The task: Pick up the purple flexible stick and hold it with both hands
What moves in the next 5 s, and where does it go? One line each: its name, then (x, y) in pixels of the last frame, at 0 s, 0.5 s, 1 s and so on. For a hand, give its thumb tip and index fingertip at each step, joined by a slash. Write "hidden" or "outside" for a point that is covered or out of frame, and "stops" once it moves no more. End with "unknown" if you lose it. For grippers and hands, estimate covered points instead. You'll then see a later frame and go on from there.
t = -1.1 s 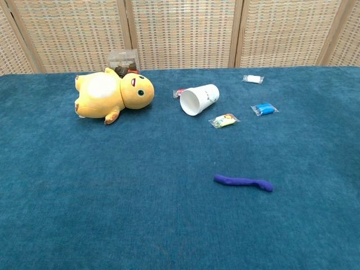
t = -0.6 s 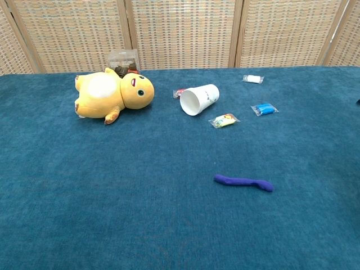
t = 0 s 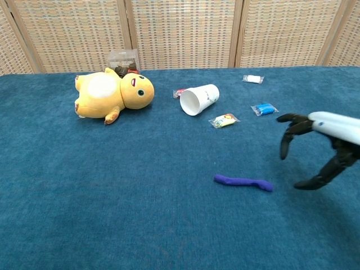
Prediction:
purple flexible stick: (244, 182) (244, 182) (244, 182) (244, 182) (243, 181) (232, 167) (201, 123) (181, 95) (180, 99) (180, 103) (182, 105)
left robot hand: outside outside outside outside outside outside outside (77, 99)/(104, 46) (145, 100)/(162, 65) (161, 105)/(172, 85) (166, 102)/(173, 90)
right robot hand: (295, 186)/(283, 158) (258, 187)/(253, 171) (253, 187)/(249, 176) (254, 188)/(251, 179) (254, 184)/(253, 178) (244, 171)/(243, 164) (214, 128)/(214, 122) (193, 101)/(195, 96) (192, 106)/(193, 100) (193, 109)/(194, 104) (193, 112)/(195, 106)

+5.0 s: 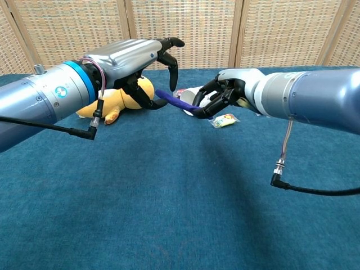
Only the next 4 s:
purple flexible stick: (182, 105) (182, 105) (182, 106) (182, 107) (183, 107) (185, 107) (186, 107) (187, 105) (165, 96)
left robot hand: (166, 102)/(173, 90) (166, 102)/(170, 94) (165, 105)/(168, 97) (161, 107)/(164, 99) (163, 109)/(166, 101) (165, 107)/(170, 101) (167, 107)/(171, 102) (162, 101)/(166, 98) (140, 90)/(143, 86)
right robot hand: (193, 112)/(195, 106) (193, 112)/(194, 106) (193, 111)/(195, 106) (193, 112)/(195, 106) (194, 112)/(196, 106) (195, 112)/(196, 106) (196, 112)/(197, 106) (198, 110)/(199, 104) (208, 105)/(210, 98)

